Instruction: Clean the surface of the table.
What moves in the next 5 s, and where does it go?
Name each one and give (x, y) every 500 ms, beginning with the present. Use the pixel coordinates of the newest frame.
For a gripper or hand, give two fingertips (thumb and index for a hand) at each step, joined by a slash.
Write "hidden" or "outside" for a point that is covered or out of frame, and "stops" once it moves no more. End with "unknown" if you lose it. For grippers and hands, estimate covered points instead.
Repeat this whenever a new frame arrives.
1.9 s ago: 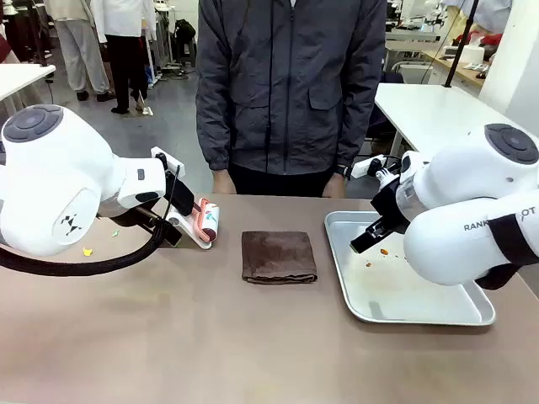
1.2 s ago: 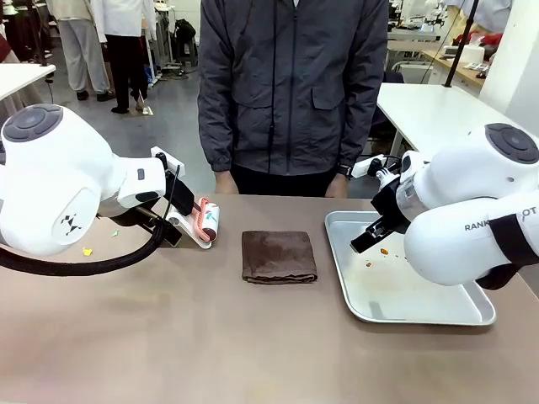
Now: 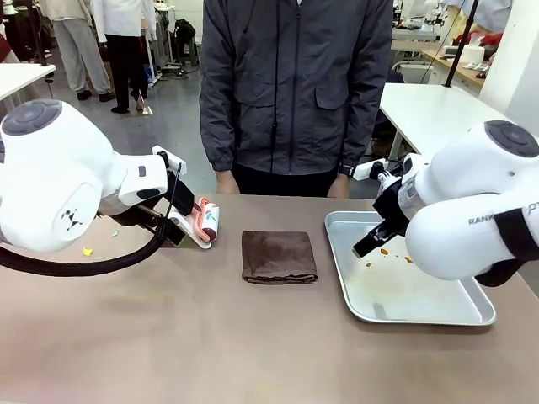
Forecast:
robot's left gripper: (178, 244)/(148, 225) (159, 242)/(123, 240) (80, 144)/(65, 177) outside outside outside outside (84, 151)/(64, 173) (138, 176)/(112, 188) (147, 185)/(121, 196) (151, 183)/(125, 196)
robot's right gripper: (382, 233)/(354, 251) (408, 252)/(377, 250) (454, 216)/(443, 182) outside outside outside outside (434, 203)/(414, 184) (350, 231)/(319, 219) (336, 243)/(302, 223) (333, 243)/(299, 225)

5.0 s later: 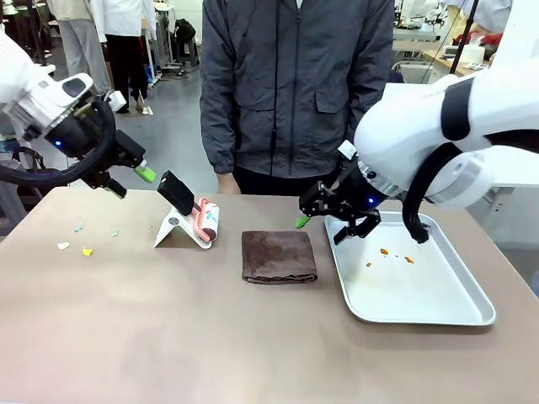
pink lint roller with black handle: (193, 209) (193, 209) (193, 209) (193, 209) (193, 209) (193, 209) (193, 208) (195, 207) (199, 198) (178, 174) (125, 139)
brown cloth: (279, 257) (279, 257) (279, 257) (279, 257) (279, 257) (279, 257) (279, 257) (280, 257) (281, 253) (286, 234) (300, 223)
robot's left gripper: (151, 183)/(125, 196) (173, 175)/(148, 193) (184, 180)/(159, 198) (187, 186)/(161, 203) (185, 186)/(159, 203) (178, 195)/(173, 198) (179, 192)/(177, 193) (182, 189)/(175, 193) (185, 182)/(180, 187) (170, 167)/(166, 174) (92, 128)/(94, 139)
robot's right gripper: (333, 243)/(299, 225) (317, 237)/(282, 228) (317, 239)/(283, 236) (312, 247)/(278, 243) (315, 254)/(280, 250) (309, 257)/(287, 254) (305, 256)/(289, 254) (296, 255)/(294, 255) (297, 252)/(295, 252) (289, 219)/(287, 217) (305, 199)/(305, 196)

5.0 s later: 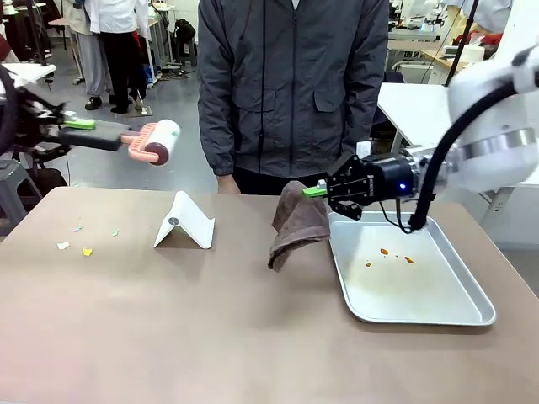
pink lint roller with black handle: (125, 139) (61, 204) (10, 225) (0, 222) stops
brown cloth: (300, 223) (348, 234) (428, 219) (454, 235) (459, 244) (459, 244) (459, 244) (459, 244) (459, 244) (452, 249) (454, 244)
hand on the right: outside (327, 200)/(332, 211) (327, 200)/(332, 211) (327, 200)/(332, 211) (327, 200)/(332, 211) (325, 198)/(330, 209) (332, 170)/(336, 182) (344, 169)/(362, 187) (351, 173)/(379, 196) stops
robot's left gripper: (92, 128)/(94, 139) (23, 191)/(28, 201) outside outside stops
robot's right gripper: (305, 199)/(305, 196) (358, 201)/(358, 198) (447, 183)/(448, 180) (476, 221)/(477, 218) (474, 223)/(475, 221) (474, 223)/(475, 221) (474, 223)/(475, 221) (474, 223)/(475, 221) (474, 223)/(475, 221) (462, 231)/(462, 228) (460, 228)/(459, 226)

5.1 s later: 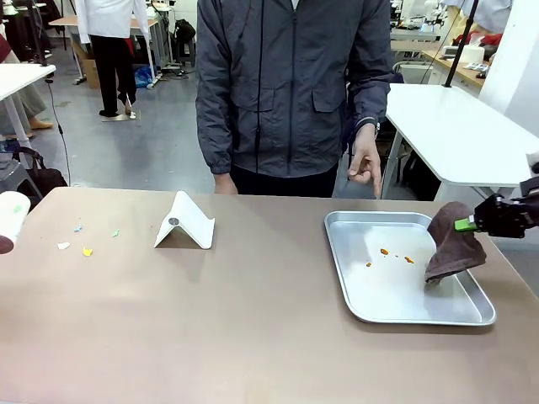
brown cloth: (455, 242) (432, 252) (420, 254) (410, 254) (390, 255) (374, 258) (375, 259) (397, 259) (413, 260) (396, 246) (392, 229)
hand on the left: (236, 201)/(230, 211) (236, 201)/(230, 211) (233, 200)/(227, 210) (224, 201)/(218, 212) (213, 204)/(208, 215) (207, 209)/(202, 221) (205, 210)/(200, 222) (210, 205)/(206, 217) (230, 200)/(225, 211) (240, 197)/(234, 208) (244, 195)/(238, 206)
hand on the right: (349, 174)/(377, 197) (349, 174)/(376, 197) (345, 174)/(372, 197) (338, 173)/(365, 194) (332, 185)/(346, 194) (326, 197)/(335, 205) (328, 199)/(336, 209) (328, 200)/(335, 210) (336, 200)/(341, 210) (341, 198)/(346, 209) (343, 197)/(348, 208)
robot's right gripper: (458, 229)/(457, 227) (438, 236)/(436, 235) (418, 244)/(416, 243) (399, 247)/(398, 247) (371, 250)/(369, 249) (349, 256)/(348, 256) (354, 260)/(352, 259) (378, 258)/(377, 257) (398, 257)/(396, 257) (390, 234)/(389, 233) (397, 210)/(397, 208)

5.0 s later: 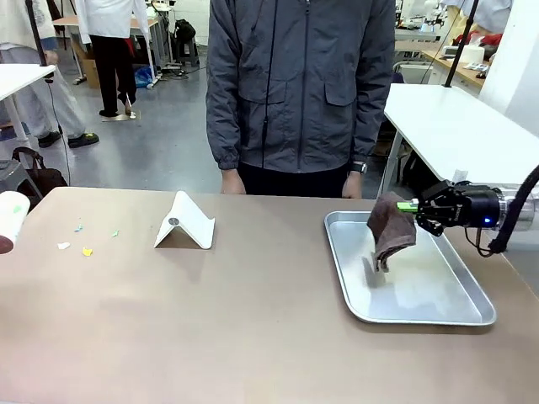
pink lint roller with black handle: (0, 219) (0, 219) (0, 219) (0, 219) (0, 219) (0, 224) (1, 228) (6, 234) (17, 241) (24, 243) (42, 237)
brown cloth: (392, 229) (419, 226) (461, 227) stops
hand on the left: (244, 195)/(238, 206) (248, 196)/(241, 207) (248, 195)/(241, 205) (251, 195)/(245, 205) (254, 194)/(248, 205) (255, 194)/(249, 203) (255, 193)/(250, 202) (255, 193)/(250, 202) (254, 192)/(249, 201) (251, 190)/(246, 199) (248, 190)/(243, 199)
robot's left gripper: outside outside outside outside outside outside outside outside outside outside (7, 234)/(3, 242)
robot's right gripper: (397, 210)/(397, 208) (425, 205)/(426, 203) (468, 206)/(470, 204) stops

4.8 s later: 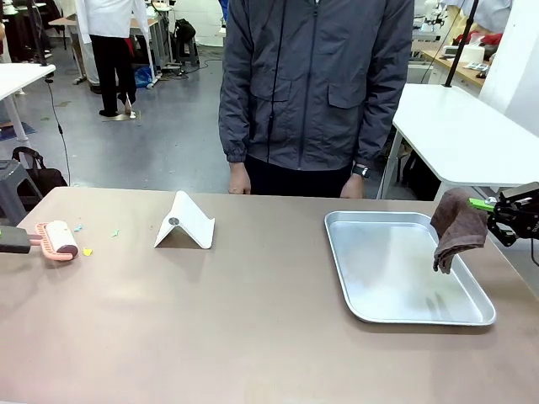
pink lint roller with black handle: (32, 241) (58, 231) (85, 223) (90, 209) (80, 196) (23, 198) (4, 254) (0, 265) (0, 265) (18, 247) (64, 202)
brown cloth: (458, 227) (458, 227) (458, 227) (458, 227) (458, 227) (458, 227) (458, 227) (458, 227) (458, 227) (438, 221) (387, 205)
yellow paper scrap: (88, 252) hidden (114, 229) (126, 217) (125, 206) (77, 200) hidden hidden hidden hidden hidden
blue paper scrap: (77, 228) hidden (104, 208) (115, 191) (113, 172) (64, 163) (21, 226) (12, 238) (12, 238) (40, 222) (112, 180)
hand on the left: (249, 190)/(245, 199) (246, 190)/(241, 199) (245, 192)/(240, 201) (249, 196)/(244, 206) (253, 199)/(248, 210) (254, 199)/(249, 210) (254, 199)/(249, 210) (253, 199)/(248, 210) stops
hand on the right: (341, 198)/(344, 209) (337, 198)/(341, 209) (339, 200)/(342, 211) (345, 203)/(349, 214) (351, 205)/(355, 215) (353, 204)/(357, 215) (351, 204)/(356, 215) (350, 203)/(354, 214) (348, 203)/(353, 213) (347, 202)/(351, 213) outside
robot's left gripper: outside (26, 228)/(22, 236) (59, 219)/(54, 227) (83, 213)/(79, 220) (55, 187)/(55, 194) outside outside outside outside outside outside
robot's right gripper: (467, 207)/(468, 204) (467, 207)/(468, 204) (467, 207)/(468, 204) (466, 207)/(468, 204) (466, 207)/(468, 204) (466, 207)/(468, 204) (466, 207)/(468, 204) (466, 207)/(468, 204) (466, 207)/(468, 204) (466, 207)/(467, 204) (413, 186)/(413, 184)

